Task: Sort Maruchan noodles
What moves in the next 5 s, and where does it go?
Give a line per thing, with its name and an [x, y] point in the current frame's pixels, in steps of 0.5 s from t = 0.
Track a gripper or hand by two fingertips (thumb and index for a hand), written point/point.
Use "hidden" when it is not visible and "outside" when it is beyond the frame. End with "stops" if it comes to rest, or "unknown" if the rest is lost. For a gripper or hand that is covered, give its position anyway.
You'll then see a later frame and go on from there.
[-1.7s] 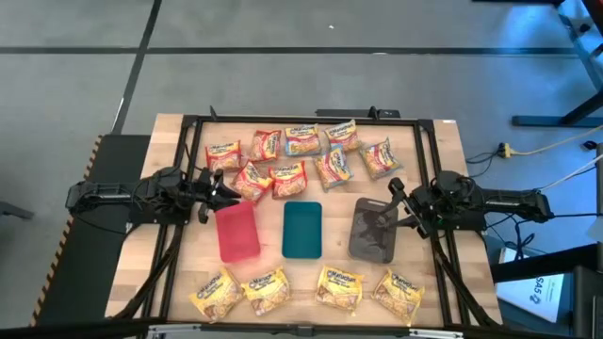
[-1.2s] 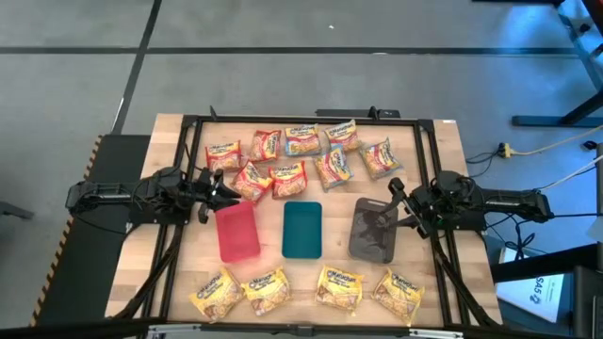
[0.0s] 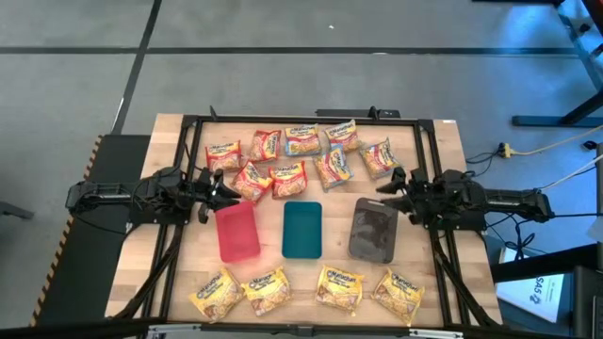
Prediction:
blue Maruchan noodle packet: [380, 158] [380, 158] [380, 158] [380, 158] [380, 158] [380, 158] [380, 158] [380, 158] [380, 157] [375, 155] [354, 149]
robot's left gripper: [241, 198]/[239, 203] [241, 198]/[239, 203] [238, 180]/[237, 185] [232, 159]/[232, 163] [232, 158]/[232, 163] [232, 158]/[232, 163] [234, 160]/[235, 165] stops
robot's right gripper: [380, 199]/[376, 189] [378, 184]/[377, 175] [388, 161]/[388, 156] [398, 134]/[407, 128] [394, 140]/[406, 138] [391, 142]/[401, 138] [385, 151]/[395, 147] [382, 157]/[392, 154] [385, 154]/[386, 154] [380, 152]/[380, 152] [357, 138]/[357, 138]

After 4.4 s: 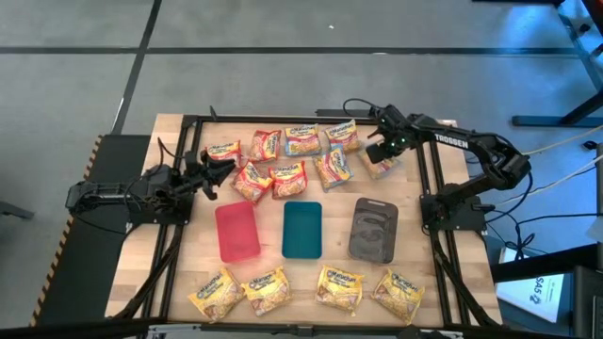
blue Maruchan noodle packet: [378, 157] [362, 144] [325, 168] [305, 195] [305, 202] [304, 212] [300, 226] stops
robot's right gripper: [382, 155]/[382, 154] [361, 139]/[361, 139] [334, 157]/[334, 157] [313, 192]/[313, 192] [310, 196]/[310, 196] [308, 201]/[309, 200] [315, 188]/[316, 187] [332, 168]/[336, 164] [338, 166]/[349, 159] stops

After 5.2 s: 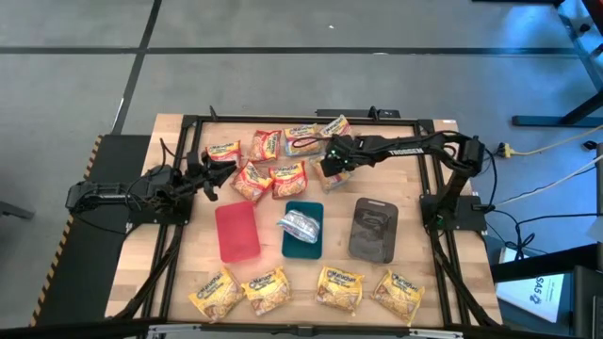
blue Maruchan noodle packet: [332, 169] [334, 169] [336, 166] [328, 177] [317, 191] [314, 199] [313, 204] [312, 209] stops
hand on the left: outside outside outside outside [15, 153]/[20, 160] [83, 110]/[87, 118] [168, 55]/[170, 65] [236, 11]/[237, 23] outside outside outside
robot's right gripper: [335, 166]/[345, 163] [339, 165]/[339, 165] [340, 163]/[340, 163] [337, 161]/[337, 161] [322, 181]/[322, 181] [316, 199]/[316, 199] [313, 203]/[313, 203] [316, 208]/[316, 208] [315, 210]/[317, 208] [310, 217]/[313, 212] [319, 239]/[321, 234]

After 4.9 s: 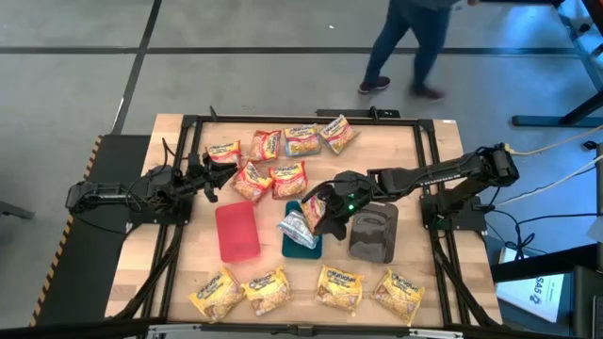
blue Maruchan noodle packet: [317, 211] [317, 209] [311, 205] [309, 203] [309, 203] [308, 203] [306, 205] stops
hand on the right: outside outside outside [574, 13]/[578, 18] [577, 15]/[581, 20] [579, 17]/[584, 23] [579, 18]/[584, 24] [578, 22]/[581, 27] [529, 16]/[533, 22] [492, 14]/[497, 19] [497, 13]/[501, 19]
robot's right gripper: [314, 235]/[315, 230] [337, 239]/[341, 233] [329, 217]/[335, 211] [334, 217]/[341, 212] [330, 217]/[336, 210] [323, 212]/[334, 201] [321, 208]/[329, 200] [319, 213]/[327, 205] [319, 211]/[323, 207] [317, 210]/[321, 203] [320, 205]/[323, 199]

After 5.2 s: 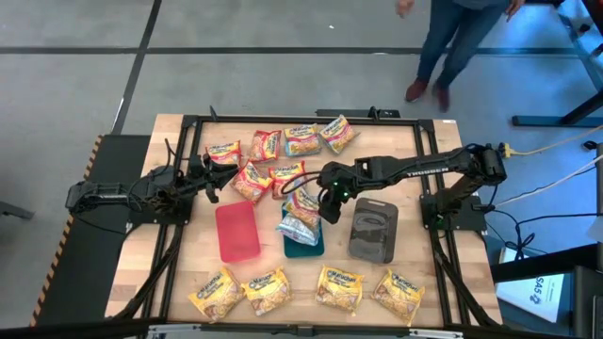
hand on the right: [506, 12]/[508, 20] [449, 47]/[451, 54] [348, 49]/[352, 56] [284, 32]/[289, 38] [217, 29]/[224, 34] [150, 33]/[158, 38] [102, 48]/[112, 53] [63, 73]/[74, 77] [74, 93]/[82, 98] [34, 132]/[42, 139] [9, 222]/[18, 227]
robot's left gripper: [238, 167]/[239, 171] [238, 167]/[239, 171] [238, 167]/[239, 171] [238, 167]/[239, 171] [238, 167]/[239, 171] [238, 166]/[239, 171] [238, 166]/[239, 170] [238, 166]/[239, 170] [238, 166]/[239, 170] [239, 169]/[240, 172] [220, 145]/[223, 150]
robot's right gripper: [319, 206]/[322, 200] [321, 204]/[321, 204] [318, 205]/[319, 199] [313, 203]/[316, 191] [307, 205]/[310, 194] [308, 207]/[309, 200] [306, 204]/[307, 199] [294, 191]/[297, 180] [342, 147]/[352, 139] [368, 158]/[378, 149] [366, 161]/[378, 155]

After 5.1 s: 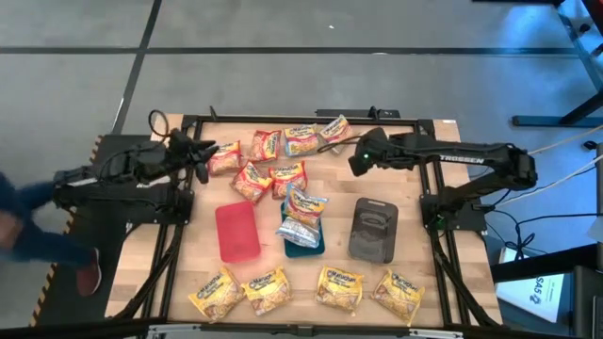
robot's right gripper: [363, 155]/[376, 150] [352, 135]/[364, 129] [356, 122]/[367, 119] [348, 129]/[358, 128] [349, 127]/[359, 128] [347, 131]/[357, 132] [347, 133]/[349, 134] [340, 137]/[340, 137] [336, 134]/[336, 134] [346, 128]/[346, 128] [355, 135]/[368, 132]

